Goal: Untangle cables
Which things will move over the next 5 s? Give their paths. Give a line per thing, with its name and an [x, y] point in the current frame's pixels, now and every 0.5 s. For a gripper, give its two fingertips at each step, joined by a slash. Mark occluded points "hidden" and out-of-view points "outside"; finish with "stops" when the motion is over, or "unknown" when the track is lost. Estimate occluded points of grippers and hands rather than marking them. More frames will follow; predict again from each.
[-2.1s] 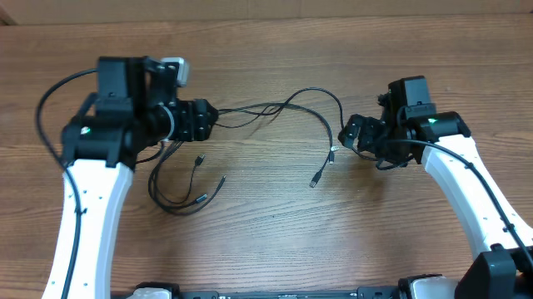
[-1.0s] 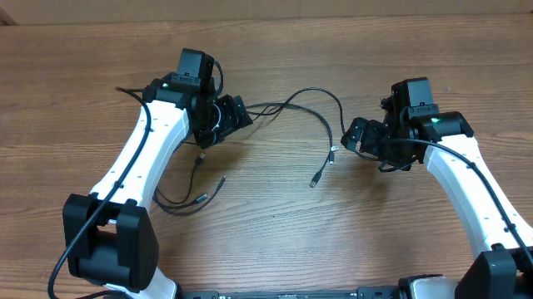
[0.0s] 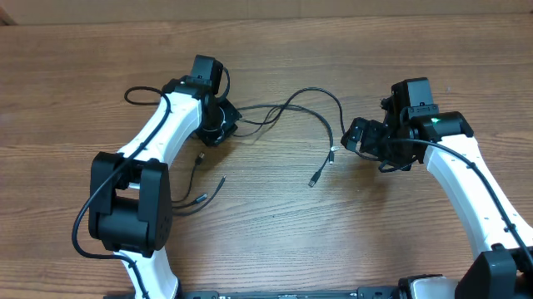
thin black cable with white tag: [235, 147] [235, 120] [214, 58] [195, 61] [134, 93] [76, 106] [33, 153] [66, 166] [61, 167] stops
black USB cable: [233, 151] [230, 153] [217, 151] stops
robot's left gripper: [232, 133]/[232, 132] [231, 72]/[231, 72] outside outside [79, 22]/[79, 22] outside outside outside/[3, 61] [56, 98]/[90, 63] [167, 85]/[205, 74] [215, 99]/[245, 86]

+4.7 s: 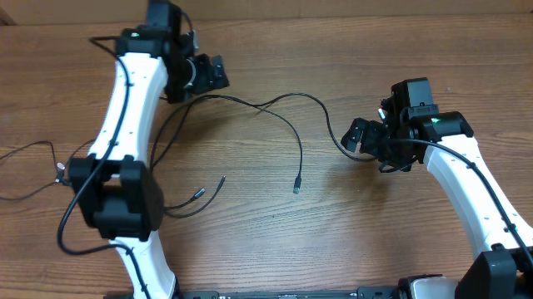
long black cable with silver plugs: [248, 138] [248, 138] [248, 137] [248, 136] [248, 136] [248, 133] [249, 118] [212, 86] [102, 100] [46, 123] [55, 131]
robot's left gripper: [196, 96]/[229, 84] [219, 102]/[247, 89] [233, 96]/[233, 96] [221, 31]/[224, 30] [218, 78]/[235, 69] [222, 102]/[237, 94] [229, 78]/[229, 78] outside outside outside outside

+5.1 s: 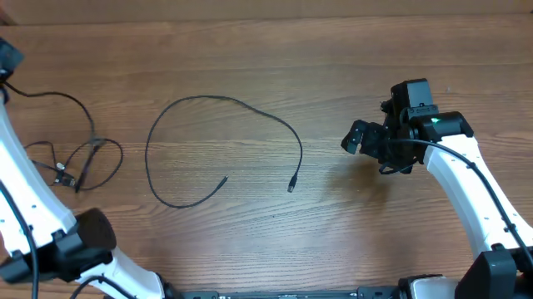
long black cable with silver plugs: [57, 133] [82, 146] [83, 149] [85, 151] [80, 134] stops
robot's left gripper: outside [24, 95]/[24, 95] [24, 109]/[24, 109] outside outside/[19, 109] [18, 134]/[44, 98] [45, 117]/[75, 87] [42, 146]/[76, 110] [82, 182]/[111, 146] [98, 180]/[118, 148] [91, 172]/[108, 143]

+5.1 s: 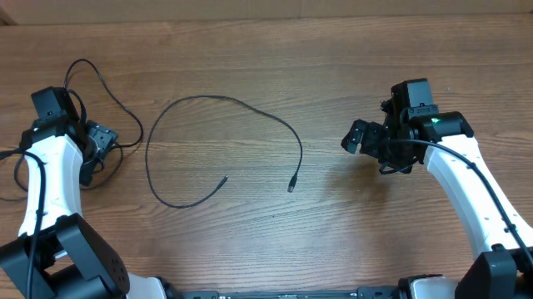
long black cable with silver plugs: [79, 131] [79, 131] [83, 135] [70, 136] [62, 142] [60, 145] [58, 148] stops
robot's left gripper: [89, 173]/[107, 144] [87, 176]/[105, 147] [91, 162]/[91, 161] [10, 120]/[11, 119] [6, 146]/[29, 103] [80, 123]/[111, 91] [162, 115]/[203, 103] [241, 129]/[280, 132] [272, 155]/[303, 172] [269, 155]/[296, 173] [275, 159]/[301, 180]
robot's right gripper: [346, 145]/[383, 158] [346, 145]/[383, 158] [346, 145]/[383, 159] [346, 145]/[383, 159] [346, 145]/[383, 159] [346, 145]/[383, 158] [346, 145]/[383, 158] [357, 149]/[394, 170] [364, 148]/[399, 172] stops

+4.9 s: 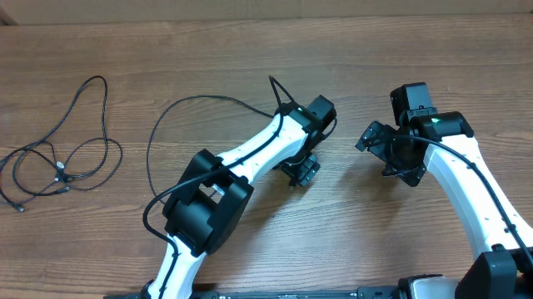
black USB cable: [217, 149] [217, 149] [217, 149] [218, 149] [218, 148] [217, 147] [213, 144] [208, 143] [202, 144] stops
robot's left gripper: [274, 159]/[300, 179] [275, 160]/[300, 181] [272, 168]/[295, 186] [277, 175]/[288, 183] [280, 178]/[284, 180] [262, 177]/[265, 179] [255, 178]/[255, 178] [241, 177]/[241, 177] [224, 184]/[224, 184] [226, 181]/[226, 181] [231, 183]/[231, 184]

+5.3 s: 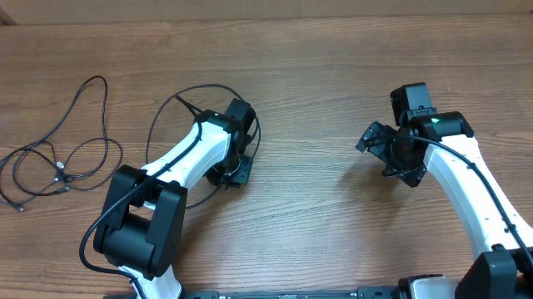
black USB cable: [202, 145] [202, 145] [202, 145] [202, 145] [202, 145] [202, 143] [202, 139] [152, 110] [110, 110] [69, 112] [73, 133]
robot's left gripper: [227, 183]/[235, 185] [222, 180]/[239, 184] [220, 177]/[238, 181] [221, 181]/[237, 185] [225, 182]/[233, 184] [225, 181]/[229, 182] [221, 169]/[223, 169] [139, 121]/[141, 121] [16, 93]/[18, 92] [0, 84]/[6, 80] outside/[19, 76]

